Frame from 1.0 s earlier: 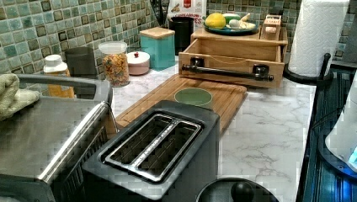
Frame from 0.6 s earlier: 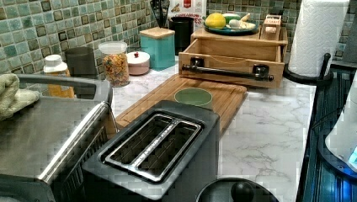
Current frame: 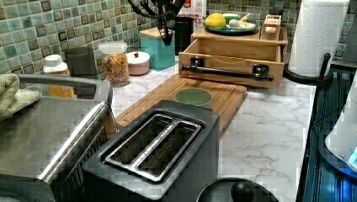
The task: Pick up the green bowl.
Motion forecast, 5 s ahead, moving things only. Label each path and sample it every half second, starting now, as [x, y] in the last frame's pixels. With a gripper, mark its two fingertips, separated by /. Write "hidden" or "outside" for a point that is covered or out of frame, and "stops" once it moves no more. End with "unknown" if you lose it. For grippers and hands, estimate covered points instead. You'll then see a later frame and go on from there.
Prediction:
black robot gripper: [166, 46]/[170, 44] [184, 69]/[198, 66] [182, 71]/[210, 67] [187, 76]/[217, 71] [192, 86]/[222, 82] [193, 94]/[222, 90] [191, 100]/[220, 97] [191, 104]/[218, 101] [196, 105]/[217, 104] [204, 105]/[215, 106] [209, 99]/[215, 103]

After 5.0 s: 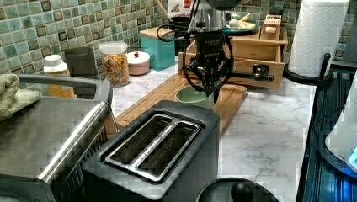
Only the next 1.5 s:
green bowl: [195, 99] [191, 75] [175, 37] [169, 7]
black robot gripper: [209, 99]/[215, 103] [206, 71]/[213, 76] [193, 46]/[200, 51] outside

